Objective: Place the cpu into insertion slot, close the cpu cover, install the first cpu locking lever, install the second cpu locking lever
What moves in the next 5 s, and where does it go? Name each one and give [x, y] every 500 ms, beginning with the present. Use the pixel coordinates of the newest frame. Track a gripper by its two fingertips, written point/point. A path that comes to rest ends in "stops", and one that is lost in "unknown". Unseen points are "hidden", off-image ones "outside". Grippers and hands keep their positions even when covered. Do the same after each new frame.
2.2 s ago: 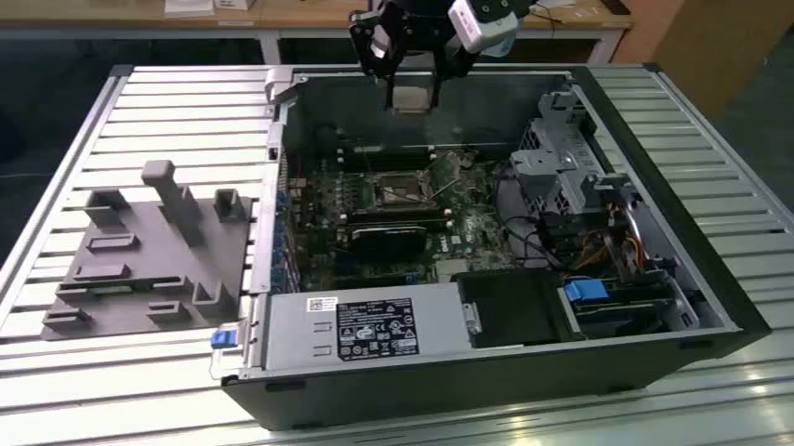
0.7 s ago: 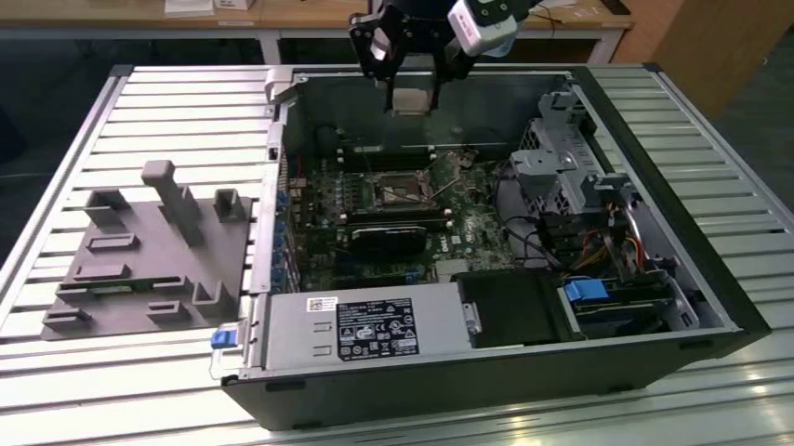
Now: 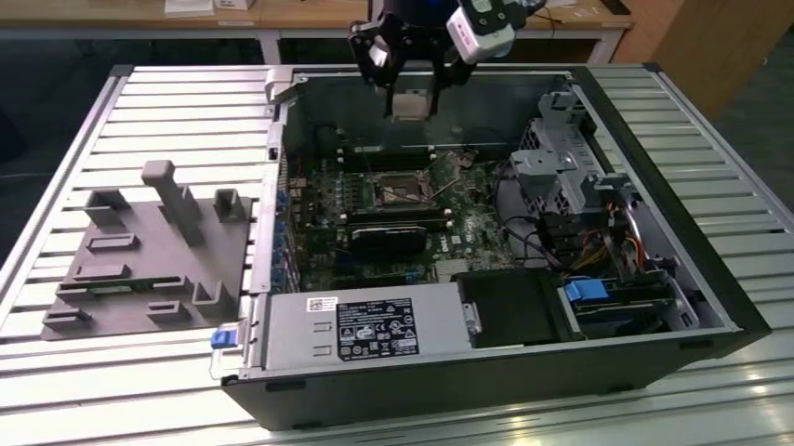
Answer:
silver CPU chip: [411, 108] [411, 112] [411, 118] [410, 124] [409, 130] [408, 135] [408, 138] stops
gripper: [427, 122]/[392, 122] [427, 126]/[392, 126] [427, 132]/[392, 133] [426, 138]/[392, 139] [425, 143]/[392, 144] [425, 148]/[391, 148] [424, 151]/[391, 151] [425, 153]/[392, 151] stops

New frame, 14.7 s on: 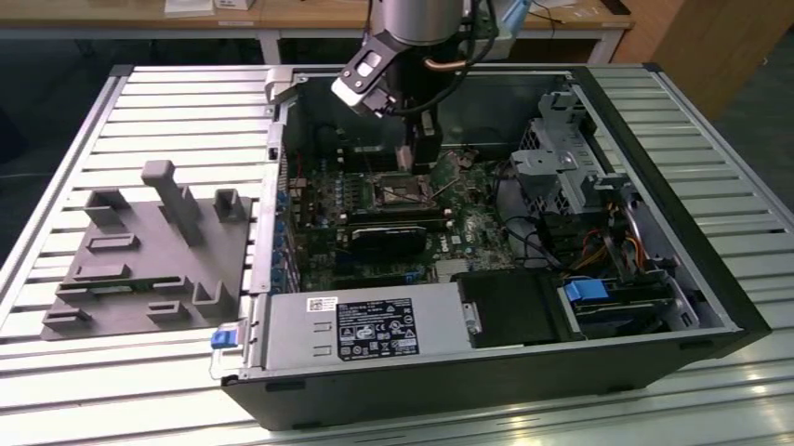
silver CPU chip: [413, 157] [413, 161] [413, 163] [413, 165] [413, 167] [413, 168] [413, 170] [413, 172] stops
gripper: [420, 181]/[415, 157] [419, 184]/[414, 160] [419, 186]/[414, 162] [419, 188]/[414, 165] [418, 189]/[414, 166] [418, 190]/[414, 167] [418, 192]/[414, 168] [418, 193]/[414, 170] stops

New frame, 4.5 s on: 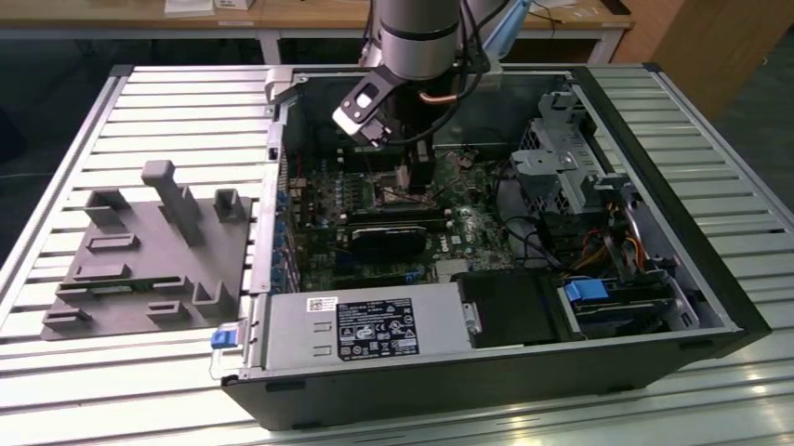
gripper: [417, 199]/[413, 176] [417, 199]/[413, 176] [416, 198]/[412, 175] [414, 199]/[410, 177] [412, 201]/[408, 179] [411, 202]/[407, 180] [409, 202]/[406, 180] [408, 203]/[404, 181] stops

